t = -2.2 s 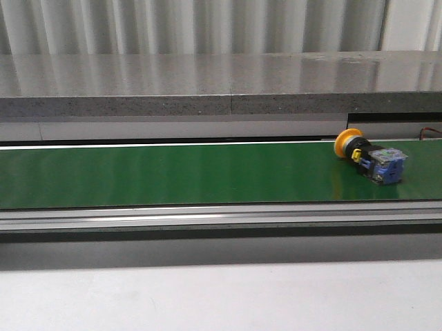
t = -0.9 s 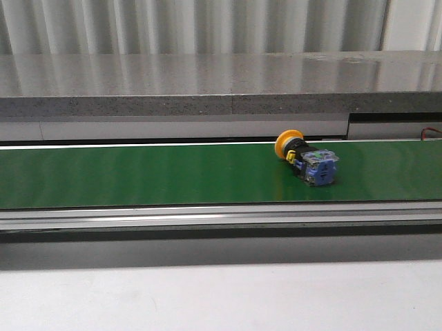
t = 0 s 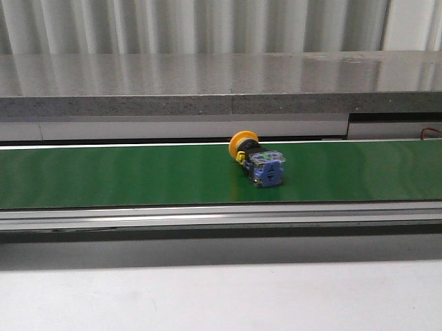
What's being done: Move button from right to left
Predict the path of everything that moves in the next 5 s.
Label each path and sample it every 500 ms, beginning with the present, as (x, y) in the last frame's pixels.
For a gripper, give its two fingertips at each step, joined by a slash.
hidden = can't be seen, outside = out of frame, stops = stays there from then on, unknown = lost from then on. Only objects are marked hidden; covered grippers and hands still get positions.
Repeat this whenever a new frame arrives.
yellow push button with blue base: (257, 159) (232, 160) (206, 161) (181, 161) (154, 162) (126, 162) (98, 163) (72, 164) (53, 164) hidden hidden
robot's left gripper: outside outside outside outside outside outside (46, 136)/(105, 129) (47, 169)/(105, 166) (40, 184)/(70, 183) outside outside

